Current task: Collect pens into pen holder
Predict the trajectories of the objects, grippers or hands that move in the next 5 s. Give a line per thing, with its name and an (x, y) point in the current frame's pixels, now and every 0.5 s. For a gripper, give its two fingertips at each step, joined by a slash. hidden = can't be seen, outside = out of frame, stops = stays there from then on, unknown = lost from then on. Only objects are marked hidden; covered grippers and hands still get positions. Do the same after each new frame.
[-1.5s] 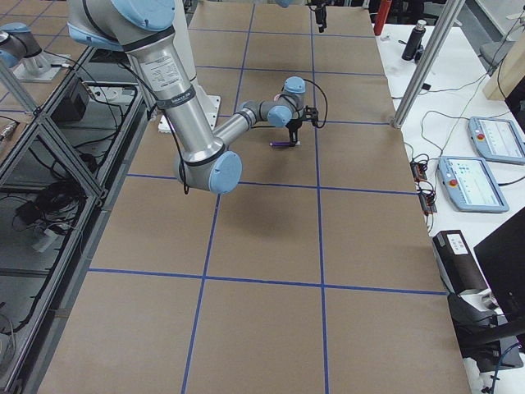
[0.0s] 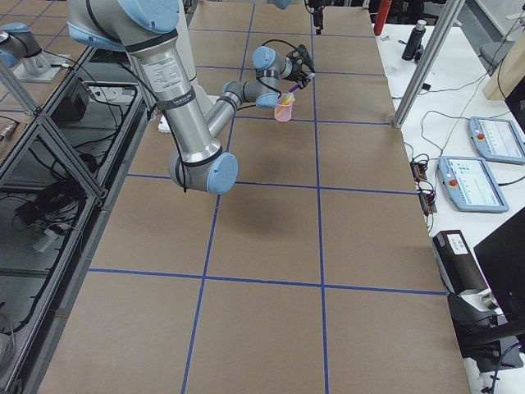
purple pen: (301, 83) (296, 88) (290, 93) (288, 97) (286, 100) (285, 103) stops
robot's left gripper: (322, 31)/(320, 35) (321, 32)/(319, 37) (321, 33)/(319, 38) (321, 33)/(319, 38) (321, 34)/(319, 39) (321, 35)/(319, 40) (323, 30)/(322, 35) (327, 15)/(325, 23) outside/(322, 7) outside outside
robot's right gripper: (308, 78)/(309, 81) (300, 82)/(301, 85) (296, 87)/(297, 90) (293, 88)/(295, 90) (294, 87)/(296, 90) (291, 79)/(298, 90) (292, 73)/(300, 88) (307, 86)/(313, 101) (322, 121)/(328, 136) (317, 165)/(323, 186) (309, 203)/(314, 227)

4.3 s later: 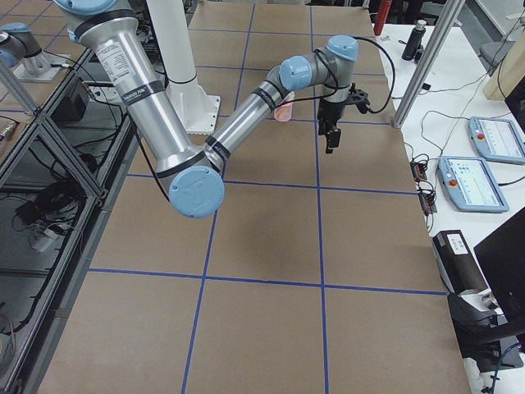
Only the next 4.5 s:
robot's right gripper: (320, 148)/(327, 166) (313, 187)/(318, 209) (306, 215)/(308, 240) (297, 230)/(294, 257) (292, 235)/(289, 262) (288, 243)/(285, 271) (286, 248)/(283, 277) stops

